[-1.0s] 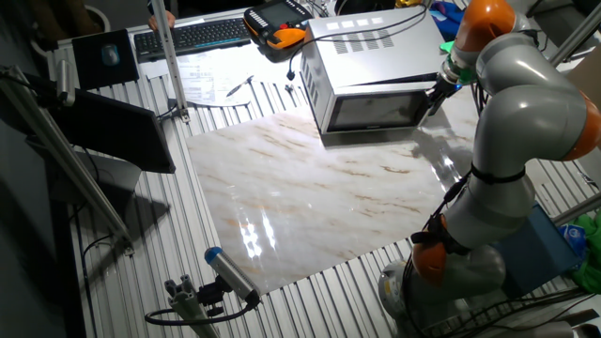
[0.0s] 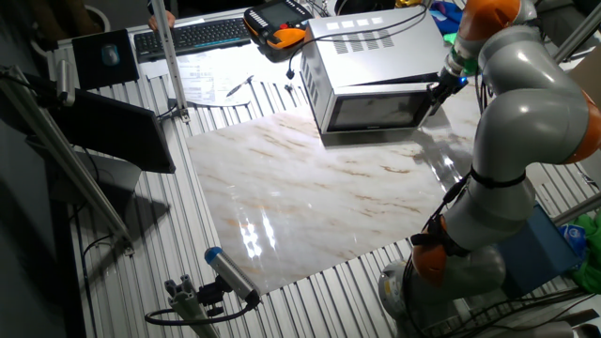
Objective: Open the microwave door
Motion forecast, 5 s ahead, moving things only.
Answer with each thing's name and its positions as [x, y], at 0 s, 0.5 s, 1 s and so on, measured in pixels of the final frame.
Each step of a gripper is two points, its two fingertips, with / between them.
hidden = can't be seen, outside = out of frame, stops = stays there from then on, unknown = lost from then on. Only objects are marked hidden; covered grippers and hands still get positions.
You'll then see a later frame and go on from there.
microwave door: [380, 108] [380, 108] [380, 108] [380, 108] [380, 108] [380, 108] [380, 108] [380, 111] [382, 116] [383, 123] [383, 125]
gripper: [430, 104]/[438, 102] [435, 91]/[443, 89] [431, 81]/[439, 80] [426, 78]/[434, 77] [422, 77]/[431, 76] [421, 78]/[429, 76] [419, 80]/[427, 78] [420, 86]/[422, 86] [415, 97]/[418, 97] [413, 107]/[416, 107] [420, 99]/[422, 99]

